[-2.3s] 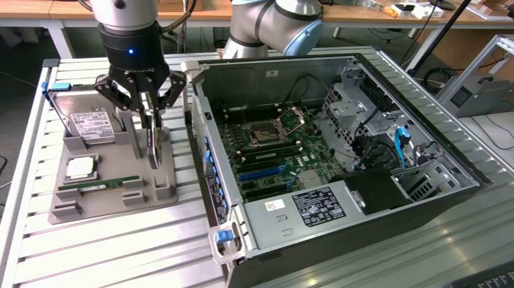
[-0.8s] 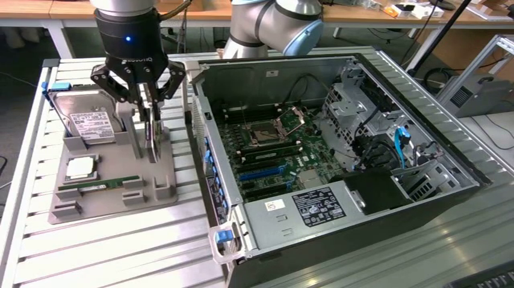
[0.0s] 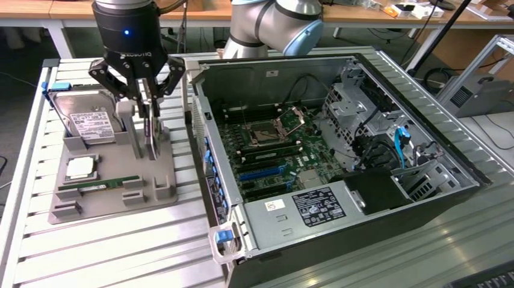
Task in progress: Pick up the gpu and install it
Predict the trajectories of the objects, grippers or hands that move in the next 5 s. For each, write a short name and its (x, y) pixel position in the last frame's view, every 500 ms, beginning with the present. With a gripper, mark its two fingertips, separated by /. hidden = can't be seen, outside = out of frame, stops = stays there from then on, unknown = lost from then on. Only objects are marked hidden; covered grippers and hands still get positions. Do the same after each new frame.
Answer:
graphics card: (150, 126) (150, 123) (149, 121) (149, 119) (149, 116) (149, 115) (148, 113) (148, 111) (148, 110) stops
gripper: (155, 113)/(145, 114) (155, 111)/(144, 112) (154, 108)/(143, 108) (154, 106)/(143, 106) (153, 104)/(143, 104) (153, 102)/(142, 103) (153, 100)/(142, 101) (152, 98)/(141, 99) (152, 96)/(141, 97) stops

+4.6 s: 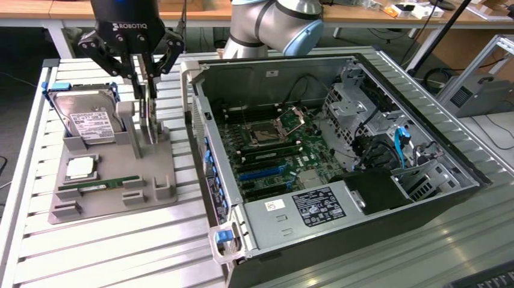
graphics card: (148, 108) (147, 106) (146, 104) (146, 101) (145, 99) (145, 96) (144, 93) (143, 89) (143, 85) (151, 88) (159, 90)
gripper: (152, 94)/(140, 95) (151, 92)/(140, 93) (151, 90)/(139, 91) (150, 88)/(139, 88) (150, 85)/(138, 86) (150, 82)/(138, 83) (149, 79)/(137, 80) (148, 76)/(136, 77) (147, 71)/(135, 71) (150, 72)/(138, 73) (167, 79)/(155, 80)

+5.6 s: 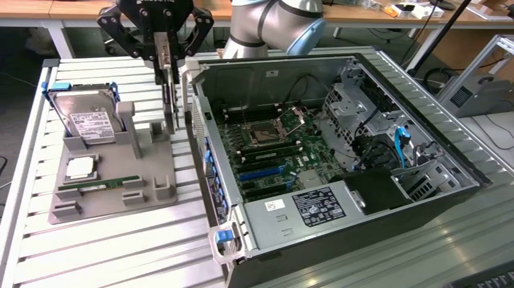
graphics card: (169, 94) (176, 95) (183, 95) (189, 96) (195, 96) (200, 96) (203, 96) (207, 96) (211, 96) (216, 96) (221, 96)
gripper: (174, 80)/(161, 81) (180, 81)/(168, 81) (186, 81)/(174, 82) (192, 82)/(180, 82) (198, 82)/(186, 82) (202, 82)/(190, 83) (207, 82)/(195, 83) (210, 82)/(199, 83) (214, 82)/(202, 83) (217, 82)/(206, 83) (223, 82)/(212, 83)

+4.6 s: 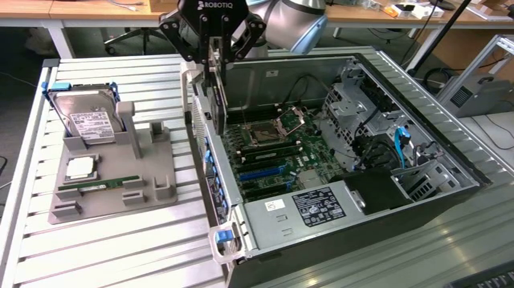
graphics card: (217, 96) (222, 96) (227, 96) (232, 96) (238, 96) (243, 96) (248, 97) (253, 98) (258, 98) (265, 99) (274, 99)
gripper: (218, 82)/(207, 83) (224, 82)/(212, 83) (228, 82)/(217, 82) (233, 82)/(222, 82) (238, 82)/(227, 82) (242, 82)/(232, 82) (248, 82)/(238, 83) (253, 82)/(243, 83) (258, 83)/(248, 84) (265, 84)/(255, 85) (273, 84)/(263, 85)

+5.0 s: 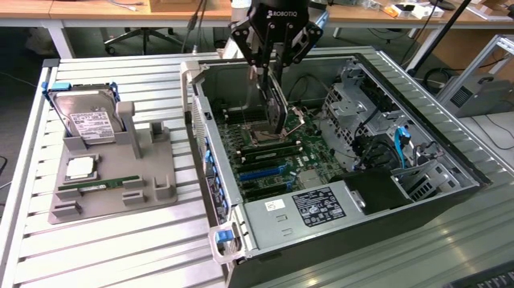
graphics card: (274, 99) (281, 99) (288, 100) (295, 100) (298, 100) (301, 101) (305, 101) (308, 101) (311, 102) (315, 102) (319, 102)
gripper: (273, 84)/(263, 85) (280, 85)/(271, 86) (287, 85)/(277, 86) (293, 86)/(283, 86) (297, 86)/(287, 87) (300, 87)/(291, 88) (304, 88)/(295, 88) (308, 88)/(299, 89) (311, 89)/(302, 89) (315, 89)/(306, 90) (318, 90)/(309, 91)

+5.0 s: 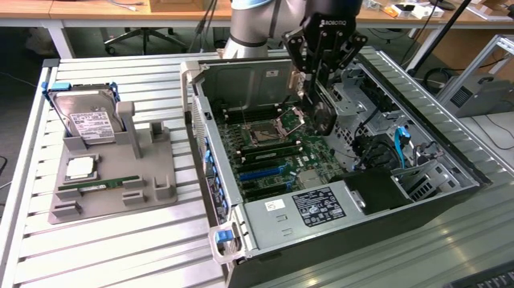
gripper: (318, 90)/(309, 91) (322, 91)/(313, 91) (324, 91)/(315, 92) (327, 92)/(318, 93) (328, 93)/(319, 94) (328, 93)/(319, 94) (326, 92)/(317, 92) (324, 90)/(315, 91) (324, 90)/(315, 91) (322, 88)/(313, 89) (318, 85)/(309, 86)

